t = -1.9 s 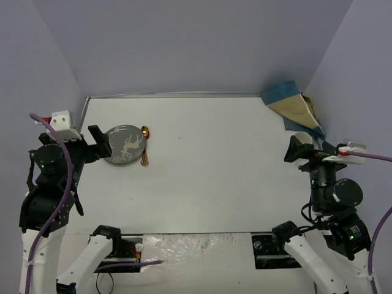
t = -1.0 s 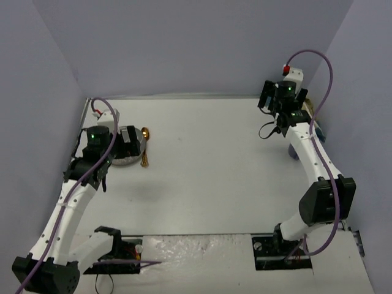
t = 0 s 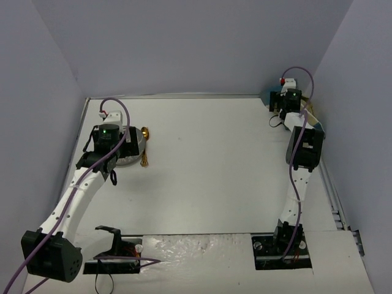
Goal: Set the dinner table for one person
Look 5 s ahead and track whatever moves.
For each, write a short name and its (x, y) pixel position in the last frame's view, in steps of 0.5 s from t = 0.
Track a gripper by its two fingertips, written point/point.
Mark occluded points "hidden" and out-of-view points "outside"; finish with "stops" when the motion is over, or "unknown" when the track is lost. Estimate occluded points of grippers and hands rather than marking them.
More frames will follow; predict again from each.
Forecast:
blue and tan checked placemat: (293, 110) (292, 109) (219, 109) (217, 121) (215, 134) (214, 144) (214, 144) (214, 144) (214, 140) (197, 119) (186, 121)
robot's left gripper: (109, 147)/(133, 145) (107, 147)/(132, 145) (104, 145)/(129, 142) (115, 145)/(139, 142) (145, 132)/(166, 130) (182, 120)/(200, 121) (194, 124)/(208, 127) (203, 128)/(207, 129) (205, 120)/(205, 120) (194, 73)/(194, 73) (188, 79)/(189, 79)
robot's right gripper: (274, 105)/(291, 104) (277, 104)/(278, 104) (223, 104)/(224, 104) (198, 155)/(210, 148) (239, 133)/(259, 135) (248, 139)/(265, 145) (249, 139)/(267, 145) (249, 140)/(267, 146) (250, 139)/(268, 145) (251, 136)/(268, 142) (246, 138)/(263, 143)

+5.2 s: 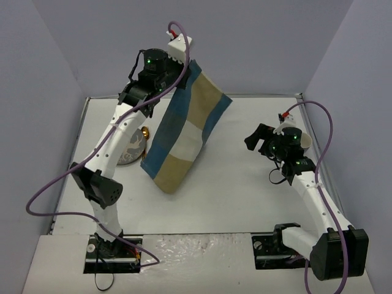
blue and tan checked placemat: (183, 127) (193, 132) (205, 152) (214, 179) (214, 179) (214, 179) (214, 179) (214, 179) (214, 179) (213, 173) (211, 155)
robot's left gripper: (190, 71)/(191, 71) (209, 66)/(210, 67) (253, 160)/(254, 161) (231, 170)/(246, 187) (164, 139)/(186, 141) (159, 142)/(179, 140) (158, 141)/(176, 139) (159, 142)/(174, 142) (167, 141)/(169, 141) (168, 141)/(169, 141) (158, 106)/(159, 106)
robot's right gripper: (246, 139)/(263, 144) (260, 133)/(279, 140) (290, 143)/(310, 157) (281, 147)/(302, 161) (258, 151)/(277, 160) (253, 155)/(272, 163) (250, 155)/(270, 163) (247, 158)/(267, 165) (247, 154)/(263, 159) (251, 156)/(253, 156) (259, 127)/(261, 128)

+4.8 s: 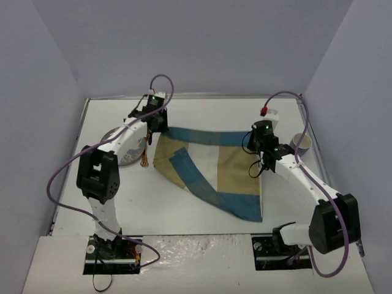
blue and tan checked placemat: (213, 169) (207, 131) (202, 141) (204, 153) (212, 159) (214, 161) (214, 160) (220, 152) (226, 147) stops
robot's left gripper: (164, 128)/(165, 128) (146, 98)/(147, 98) (137, 97)/(138, 97) (173, 100)/(174, 101) (181, 103)/(192, 105) (168, 100)/(189, 101) (168, 138)/(187, 139) (178, 131)/(196, 131) (185, 125)/(203, 125) (186, 124)/(204, 124) (186, 112)/(205, 112)
robot's right gripper: (253, 140)/(254, 140) (268, 127)/(269, 127) (267, 132)/(269, 132) (265, 142)/(266, 142) (269, 139)/(277, 143) (245, 128)/(265, 132) (233, 145)/(251, 148) (242, 137)/(259, 143) (248, 131)/(264, 139) (253, 131)/(269, 139) (260, 118)/(278, 128)

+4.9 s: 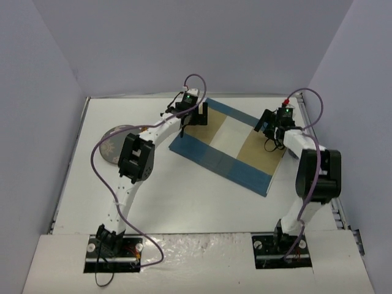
grey reindeer plate: (123, 145) (123, 145) (123, 145) (123, 145) (123, 144) (125, 142) (124, 142) (159, 131) (202, 127) (227, 131) (230, 132)
robot's left gripper: (186, 121)/(204, 122) (153, 105)/(175, 100) (98, 165)/(113, 149) (106, 171)/(110, 154) (109, 158)/(110, 145) (112, 155)/(112, 154) (110, 153)/(110, 152) (119, 133)/(119, 132) (188, 129)/(189, 128) (214, 132)/(215, 131) (216, 132)/(217, 131)
robot's right gripper: (256, 129)/(274, 138) (265, 110)/(284, 119) (235, 138)/(251, 142) (230, 141)/(247, 142) (230, 142)/(247, 143) (230, 142)/(247, 143) (231, 143)/(248, 144) (234, 141)/(251, 142) (239, 140)/(257, 141) (241, 142)/(261, 143) (242, 143)/(261, 144)

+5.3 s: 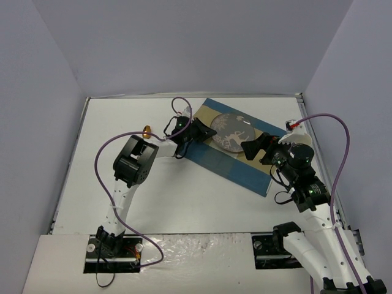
lavender mug: (300, 144) (300, 144) (300, 144) (300, 144) hidden hidden (300, 144) (300, 144) (300, 144) (298, 138) (287, 129)
robot's left gripper: (216, 132)/(217, 132) (217, 136)/(218, 135) (217, 138)/(218, 137) (214, 141)/(222, 132) (200, 142)/(215, 133) (154, 136)/(176, 134) (121, 154)/(144, 152) (116, 154)/(140, 153) stops
robot's right gripper: (242, 143)/(261, 144) (242, 143)/(262, 144) (242, 143)/(262, 145) (244, 144)/(264, 146) (258, 144)/(281, 150) (279, 140)/(303, 151) (292, 145)/(311, 154) (292, 147)/(305, 152) (295, 149)/(301, 151) (295, 148)/(298, 149) (286, 131)/(290, 131)

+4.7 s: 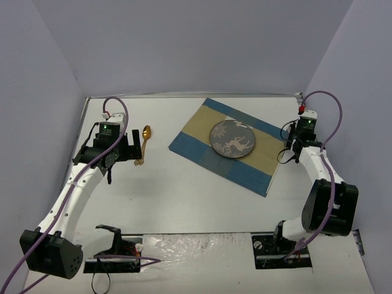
lavender mug: (296, 135) (282, 126) (277, 126) (277, 130) stops
robot's left gripper: (115, 154)/(138, 152) (114, 155)/(138, 152) (113, 154)/(137, 152) (113, 154)/(137, 152) (112, 154)/(136, 152) (119, 158)/(142, 156) (130, 147)/(147, 146) (137, 144)/(144, 144) (138, 147)/(142, 147) stops
robot's right gripper: (293, 142)/(296, 143) (282, 133)/(285, 133) (278, 132)/(281, 131) (279, 135)/(282, 135) (275, 140)/(287, 139) (285, 113)/(308, 117) (260, 119)/(279, 121) (251, 129)/(270, 126) (250, 133)/(269, 129) (249, 135)/(267, 131) (248, 136)/(267, 132)

